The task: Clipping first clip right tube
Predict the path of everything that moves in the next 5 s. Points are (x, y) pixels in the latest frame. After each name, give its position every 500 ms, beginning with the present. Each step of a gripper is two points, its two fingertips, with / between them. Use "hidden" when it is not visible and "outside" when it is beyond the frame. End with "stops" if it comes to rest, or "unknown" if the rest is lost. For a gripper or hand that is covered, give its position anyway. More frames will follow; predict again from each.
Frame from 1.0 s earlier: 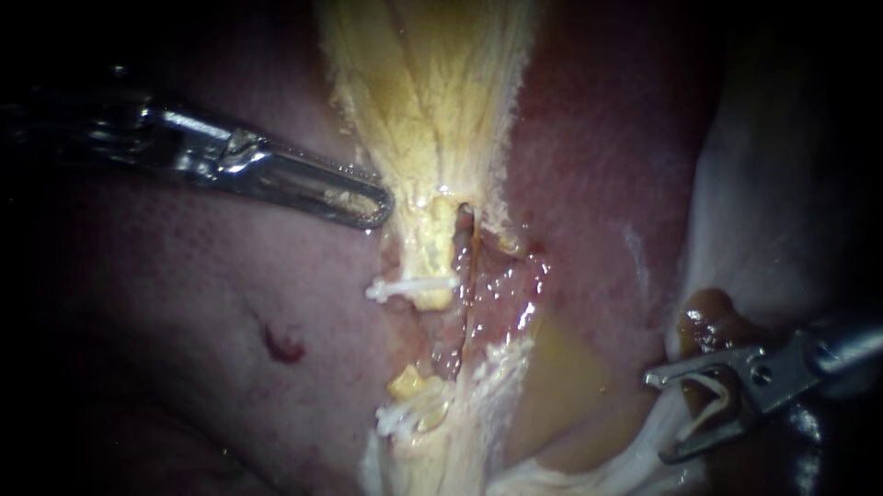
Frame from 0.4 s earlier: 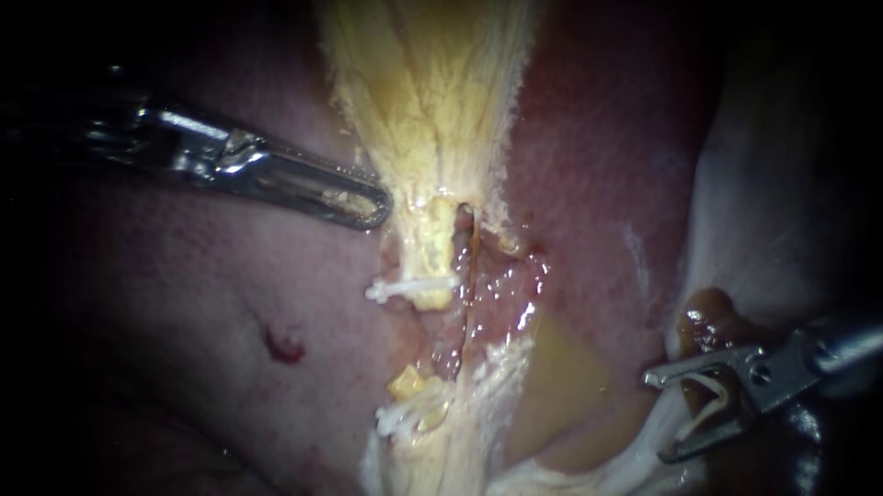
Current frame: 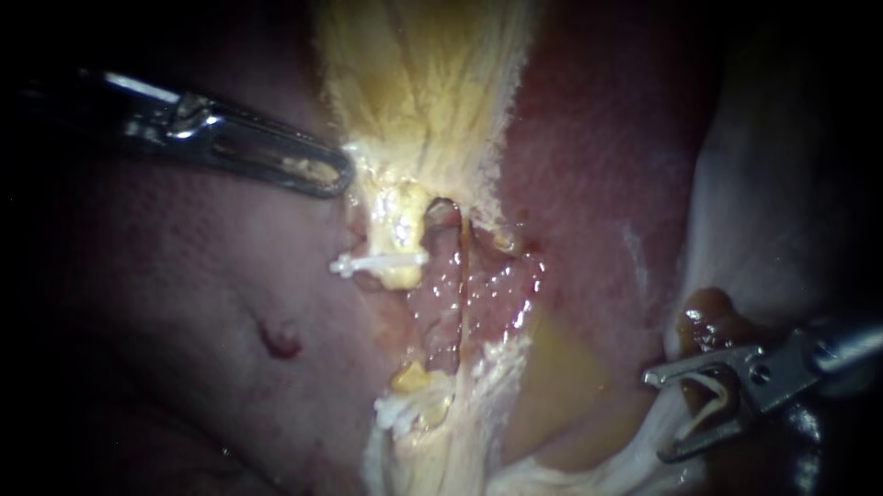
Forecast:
white surgical clip: (697, 401) (694, 400) (654, 384) (598, 344) (547, 326) (511, 328) (501, 329) (491, 332) (482, 336) (478, 343) (475, 350)
left gripper: (350, 179)/(350, 171) (335, 163)/(337, 156) stops
right gripper: (646, 378)/(661, 456) (643, 376)/(658, 456) (602, 362)/(617, 441) (545, 318)/(553, 400) (499, 303)/(496, 375) (470, 308)/(466, 376) (462, 312)/(458, 375) (449, 314)/(449, 377) (436, 317)/(441, 381) (430, 325)/(436, 389) (425, 333)/(432, 398)

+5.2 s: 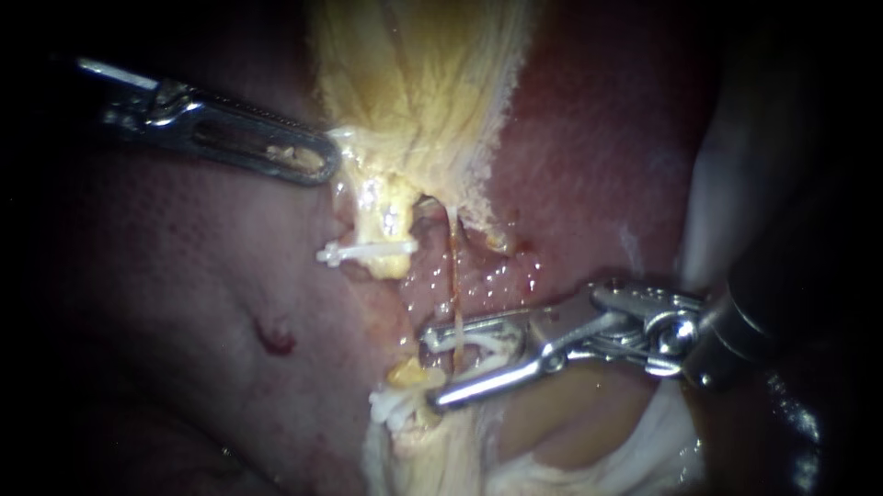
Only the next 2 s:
white surgical clip: (473, 353) (460, 367) (447, 382) (444, 374) (444, 366)
right gripper: (422, 336)/(430, 401) (407, 352)/(421, 417) (392, 368)/(411, 434) (392, 377)/(399, 404) (391, 376)/(394, 391)

